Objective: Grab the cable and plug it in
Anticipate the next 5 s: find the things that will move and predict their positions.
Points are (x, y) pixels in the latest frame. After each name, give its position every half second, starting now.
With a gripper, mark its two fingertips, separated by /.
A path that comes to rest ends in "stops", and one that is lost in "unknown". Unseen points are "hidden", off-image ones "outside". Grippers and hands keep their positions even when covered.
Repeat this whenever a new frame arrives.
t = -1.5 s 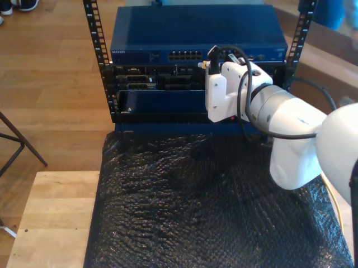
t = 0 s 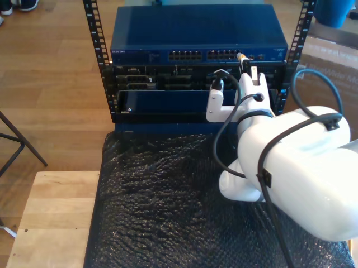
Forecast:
robot's right gripper: (247, 66)/(247, 63) (245, 68)/(246, 65) (242, 65)/(243, 62) (242, 63)/(242, 60) (243, 65)/(243, 62) (246, 63)/(246, 61) (245, 63)/(245, 60) (243, 64)/(244, 61) (241, 61)/(242, 58) (236, 69)/(236, 62) (237, 84)/(239, 66)

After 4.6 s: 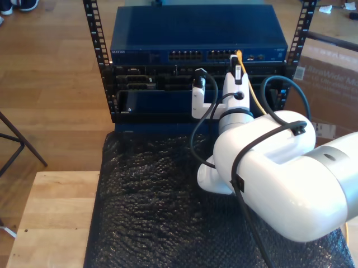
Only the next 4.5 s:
robot's right gripper: (235, 69)/(236, 61) (239, 84)/(241, 64) (267, 86)/(270, 56) (353, 125)/(349, 87) outside outside outside outside outside outside

